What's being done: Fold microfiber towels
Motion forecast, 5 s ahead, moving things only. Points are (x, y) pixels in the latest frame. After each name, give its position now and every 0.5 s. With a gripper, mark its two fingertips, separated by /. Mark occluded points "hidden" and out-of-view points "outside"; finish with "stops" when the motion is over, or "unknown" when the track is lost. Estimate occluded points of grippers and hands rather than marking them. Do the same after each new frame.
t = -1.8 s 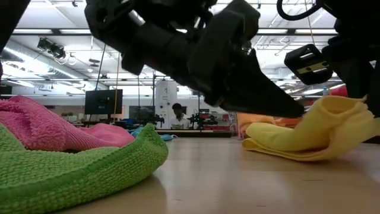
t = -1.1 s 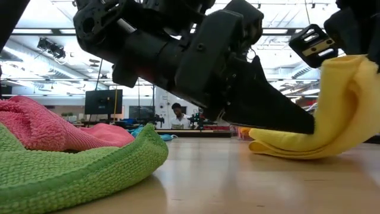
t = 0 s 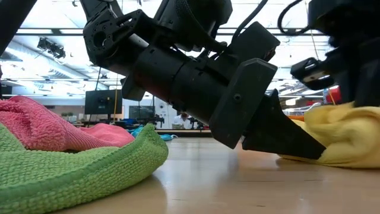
yellow microfiber towel: (338, 137) (341, 131) (338, 138) (334, 137) (332, 137) (330, 140) (328, 139) (325, 139) (323, 141) (321, 148) (324, 143)
robot's left gripper: (325, 161)/(325, 161) (322, 164)/(323, 165) (320, 166)/(322, 166) (293, 139)/(293, 139) (332, 60)/(333, 59) (309, 131)/(312, 131) (306, 134)/(307, 134) (305, 116)/(306, 116) (299, 123)/(300, 123) (282, 104)/(283, 103) (268, 106)/(269, 105)
robot's right gripper: (362, 115)/(354, 116) (325, 112)/(318, 112) (312, 132)/(306, 131) (323, 142)/(299, 139) (318, 138)/(293, 136) (314, 125)/(287, 124) (359, 79)/(313, 89) (356, 79)/(311, 91) (334, 101)/(292, 105) (342, 177)/(298, 164) (334, 108)/(290, 111)

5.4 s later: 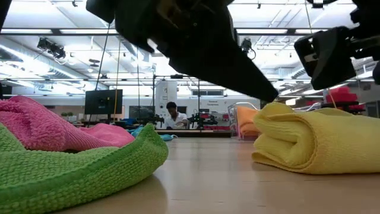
yellow microfiber towel: (324, 141) (324, 141) (324, 139) (324, 139) (325, 140) (323, 138) (319, 137) (317, 136) (315, 136) (311, 133) (302, 129)
robot's left gripper: (273, 99)/(273, 99) (271, 98)/(261, 118) (277, 123)/(258, 156) (284, 113)/(261, 150) (305, 132)/(287, 167) (288, 159)/(282, 171) (284, 164)/(284, 165) (278, 161)/(278, 162) (278, 160)/(278, 161) (285, 155)/(285, 156) (269, 125)/(269, 126)
robot's right gripper: (371, 81)/(312, 88) (369, 87)/(313, 89) (372, 89)/(317, 92) (372, 91)/(317, 94) (368, 84)/(315, 90) outside/(322, 65) outside/(338, 103) outside/(311, 95) (351, 163)/(290, 111) (317, 154)/(282, 122) (305, 142)/(296, 134)

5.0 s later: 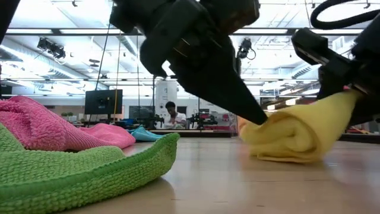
yellow microfiber towel: (302, 129) (290, 108) (278, 87) (267, 73) (263, 87) (258, 100) (254, 102) (252, 97) (255, 108) (256, 106) (258, 103)
robot's left gripper: (265, 123)/(264, 124) (252, 127)/(252, 128) (264, 117)/(264, 117) (264, 116)/(264, 116) (262, 118)/(262, 119) (260, 119)/(261, 119) (258, 122)/(258, 122) (256, 124)/(256, 124) stops
robot's right gripper: (305, 141)/(298, 134) (303, 108)/(298, 103) (289, 80)/(286, 77) (273, 76)/(272, 74) (257, 87)/(256, 85) (257, 107)/(256, 105) (256, 106)/(255, 104) (256, 103)/(254, 101) (259, 117)/(257, 114) (263, 119)/(256, 113) (267, 109)/(259, 104)

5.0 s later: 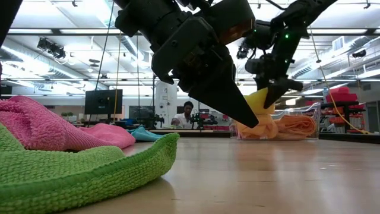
yellow microfiber towel: (257, 103) (258, 102) (256, 99) (253, 95) (251, 95) (255, 106) (257, 104) (259, 106) (261, 107) stops
robot's right gripper: (266, 109)/(259, 104) (269, 111)/(263, 107) (263, 109)/(259, 107) (258, 88)/(258, 87) (255, 97)/(255, 96) (261, 110)/(259, 106) (265, 109)/(260, 105) (268, 110)/(262, 107) (268, 110)/(264, 108) (270, 111)/(265, 107) (272, 112)/(267, 107)

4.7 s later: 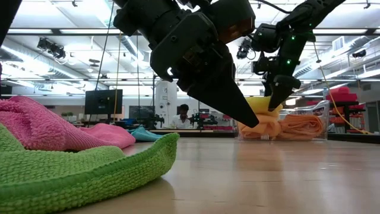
yellow microfiber towel: (262, 107) (263, 106) (263, 106) (263, 105) (264, 109) (264, 109) (264, 109) (262, 112) (260, 110) (258, 110) (255, 114)
robot's right gripper: (271, 111)/(265, 107) (271, 106)/(266, 102) (274, 105)/(269, 102) (275, 96)/(271, 95) (253, 98)/(254, 96) (256, 113)/(259, 112) (258, 88)/(263, 89) (263, 112)/(270, 110) (259, 113)/(265, 111) (244, 108)/(251, 106) (241, 119)/(247, 115)

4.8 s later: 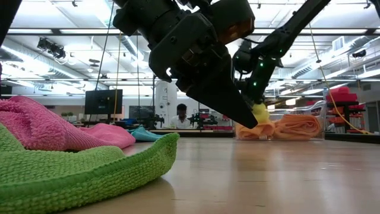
robot's left gripper: (254, 126)/(254, 126) (254, 126)/(254, 126) (254, 125)/(254, 125) (254, 125)/(254, 126) (254, 125)/(254, 126) (255, 125)/(255, 125) (254, 125)/(254, 125) (214, 125)/(213, 125) (183, 136)/(181, 136) (143, 125)/(142, 125) (25, 96)/(18, 90)
robot's right gripper: (239, 124)/(245, 121) (243, 97)/(249, 95) (248, 94)/(256, 99) (251, 119)/(260, 121) (259, 98)/(266, 99) (264, 105)/(271, 102) (249, 83)/(254, 85) (243, 71)/(244, 80) (246, 56)/(240, 67) (268, 68)/(253, 80) (267, 71)/(253, 81)

